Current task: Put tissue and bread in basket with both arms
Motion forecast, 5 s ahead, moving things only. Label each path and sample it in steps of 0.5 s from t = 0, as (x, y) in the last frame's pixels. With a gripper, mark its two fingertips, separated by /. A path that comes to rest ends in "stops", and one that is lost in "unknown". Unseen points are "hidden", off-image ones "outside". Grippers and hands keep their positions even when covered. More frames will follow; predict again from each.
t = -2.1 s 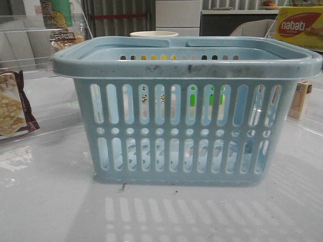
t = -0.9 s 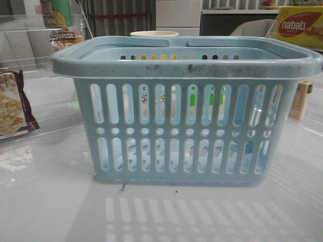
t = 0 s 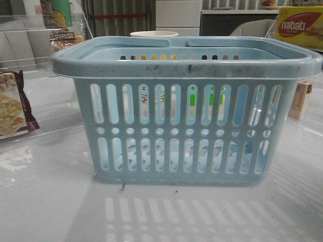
black tissue pack: hidden hidden hidden hidden hidden hidden hidden (210, 118) (226, 156) stops

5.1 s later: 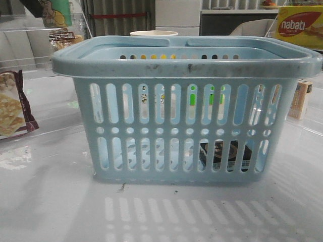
bread in clear wrapper: (67, 41) (67, 41) hidden hidden hidden (155, 65) (148, 117) (146, 127) stops
left gripper: (1, 16)/(39, 16) (40, 43)/(69, 40) outside outside outside (136, 18)/(165, 20) outside outside outside outside outside

